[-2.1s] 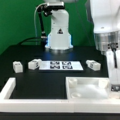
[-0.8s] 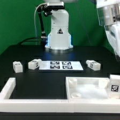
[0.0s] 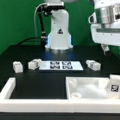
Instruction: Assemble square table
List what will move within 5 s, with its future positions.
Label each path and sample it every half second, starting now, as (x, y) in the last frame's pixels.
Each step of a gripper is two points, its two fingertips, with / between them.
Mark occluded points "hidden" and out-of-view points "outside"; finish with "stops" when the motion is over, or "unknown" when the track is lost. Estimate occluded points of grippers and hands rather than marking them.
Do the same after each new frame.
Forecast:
white table leg with tags: (94, 65) (94, 65) (94, 65) (94, 65) (94, 65) (94, 65) (94, 65) (93, 65) (93, 65) (93, 62) (91, 55)
gripper: (109, 56)/outside (107, 59)/outside (106, 60)/outside (99, 63)/(113, 61) (96, 64)/(109, 61) (95, 63)/(108, 60) (91, 66)/(104, 64) (90, 67)/(102, 65) (92, 67)/(99, 66) (93, 67)/(98, 66) (92, 60)/(98, 59)

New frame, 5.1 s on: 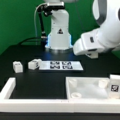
white table leg with tags: (91, 53) (91, 52) (89, 48) (89, 52) (88, 55) (82, 61) (77, 68) (76, 75) (78, 82) (77, 85) (76, 86)
gripper: (91, 56)/(97, 55) (90, 59)/(97, 57) (87, 48)/(94, 46) (86, 49)/(95, 47) (83, 51)/(92, 50) (74, 58)/(83, 57) (73, 62)/(83, 61) (71, 71)/(81, 70) (74, 78)/(84, 77) (71, 80)/(81, 80) (67, 80)/(84, 80)

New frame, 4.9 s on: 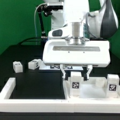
white square tabletop: (89, 90) (89, 90) (89, 90) (89, 90) (89, 90) (90, 90) (92, 90) stops
white table leg with tags: (112, 87) (112, 87) (112, 87) (112, 87) (113, 87) (114, 87) (115, 88) stops
white table leg with tags: (76, 86) (76, 86) (76, 86) (76, 86) (76, 86) (78, 85) (76, 86) (78, 86) stops
gripper: (71, 80)/(81, 80) (65, 80)/(87, 81) (66, 77)/(90, 76) (69, 75)/(92, 74) (68, 80)/(91, 78) (74, 79)/(85, 79) (72, 79)/(79, 81) (76, 78)/(78, 81) (70, 78)/(85, 84) (68, 81)/(91, 83) (72, 82)/(86, 83)

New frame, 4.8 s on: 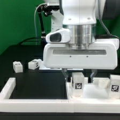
gripper: (70, 82)/(89, 82) (73, 82)/(83, 83) (76, 81)/(79, 85) (75, 80)/(85, 87) (70, 82)/(90, 85) (70, 84)/(89, 85) (73, 83)/(82, 85) (77, 82)/(79, 86) (76, 82)/(84, 88) (72, 82)/(89, 87) (71, 83)/(89, 85)

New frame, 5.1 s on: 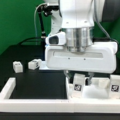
white table leg with tags: (78, 87) (77, 87) (77, 87) (77, 87) (77, 87) (77, 87) (75, 87) (77, 87) (77, 87) (76, 87) (75, 87)
gripper: (73, 83)/(87, 85) (76, 82)/(83, 86) (80, 83)/(80, 87) (76, 82)/(86, 88) (71, 82)/(89, 86) (64, 83)/(86, 83) (71, 83)/(80, 84) (73, 82)/(78, 86) (78, 81)/(77, 85) (77, 81)/(74, 85) (88, 69)/(83, 76)

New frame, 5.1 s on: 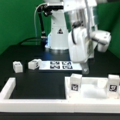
white square tabletop: (90, 90) (90, 90) (90, 90) (90, 90) (90, 90) (90, 90) (90, 90) (90, 90) (88, 89) (81, 87) (81, 87)
white table leg with tags: (113, 88) (113, 88) (113, 88) (113, 88) (113, 88) (113, 88) (113, 88) (113, 88) (111, 86) (104, 81) (104, 78)
white table leg with tags: (75, 87) (75, 87) (75, 87) (75, 87) (75, 87) (75, 87) (75, 87) (76, 87) (75, 87) (74, 86) (80, 85)
gripper: (92, 63)/(88, 71) (92, 64)/(88, 72) (90, 62)/(93, 70) (89, 63)/(93, 71) (87, 72)/(90, 79) (82, 78)/(85, 87) (83, 81)/(84, 85) (84, 82)/(84, 83) (84, 82)/(84, 83) (65, 80)/(66, 81) (63, 80)/(64, 81)

